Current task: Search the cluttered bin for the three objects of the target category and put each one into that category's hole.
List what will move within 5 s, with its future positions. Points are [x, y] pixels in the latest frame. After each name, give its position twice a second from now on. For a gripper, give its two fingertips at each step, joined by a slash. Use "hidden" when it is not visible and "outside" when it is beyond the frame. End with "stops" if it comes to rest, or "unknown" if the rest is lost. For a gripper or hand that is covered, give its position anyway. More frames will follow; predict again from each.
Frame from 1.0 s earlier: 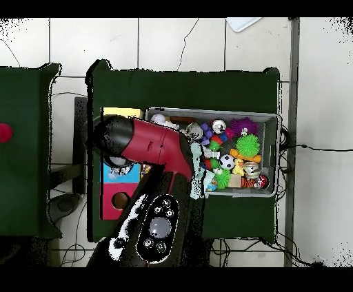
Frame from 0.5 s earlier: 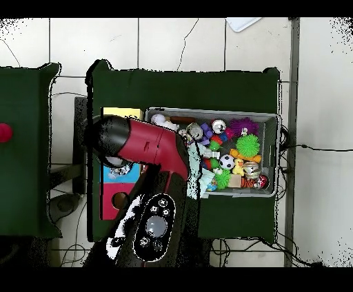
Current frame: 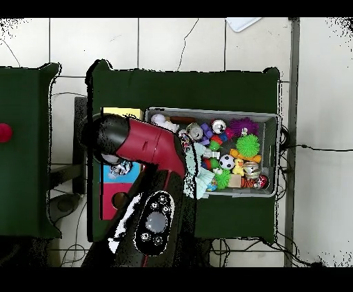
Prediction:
gripper: [130, 150]/[130, 150] [126, 148]/[126, 148] [125, 151]/[125, 151] [127, 154]/[127, 154] [129, 155]/[129, 155] [123, 157]/[123, 157] [122, 157]/[122, 157] [124, 158]/[124, 158] [129, 162]/[129, 162] [132, 165]/[132, 165] [136, 163]/[136, 163]

